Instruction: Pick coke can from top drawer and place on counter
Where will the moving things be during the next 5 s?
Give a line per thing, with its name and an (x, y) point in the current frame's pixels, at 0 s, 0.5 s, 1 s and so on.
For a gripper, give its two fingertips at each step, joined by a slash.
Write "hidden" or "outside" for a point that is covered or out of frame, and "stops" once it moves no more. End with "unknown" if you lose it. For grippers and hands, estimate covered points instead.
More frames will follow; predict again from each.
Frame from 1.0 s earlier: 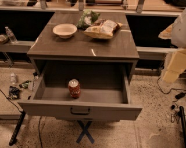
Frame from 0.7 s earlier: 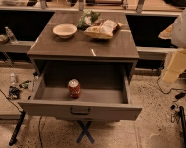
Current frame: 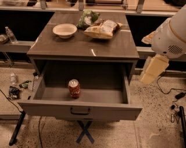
robot gripper: (143, 84)/(142, 41) (137, 84)/(139, 42) (120, 84)/(132, 47) (98, 89)/(111, 57) (90, 91)/(104, 61) (89, 90)/(102, 64) (86, 87)/(96, 69) (81, 88)/(91, 70) (75, 93)/(87, 69) (70, 90)/(77, 75) (67, 92)/(73, 78)

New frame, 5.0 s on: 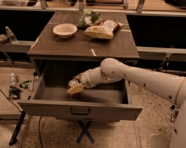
red coke can: (74, 89) (76, 87) (78, 86) (87, 79) (92, 69) (92, 65) (90, 52) (87, 43) (86, 38) (85, 38) (84, 39)
robot gripper: (67, 92)/(73, 78) (70, 90)/(75, 78) (72, 88)/(76, 79) (79, 80)/(84, 70) (83, 70)/(89, 60) (83, 65)/(89, 56) (81, 53)/(87, 43) (79, 43)/(85, 33) (78, 37)/(83, 29) (77, 39)/(83, 29) (76, 41)/(84, 29)

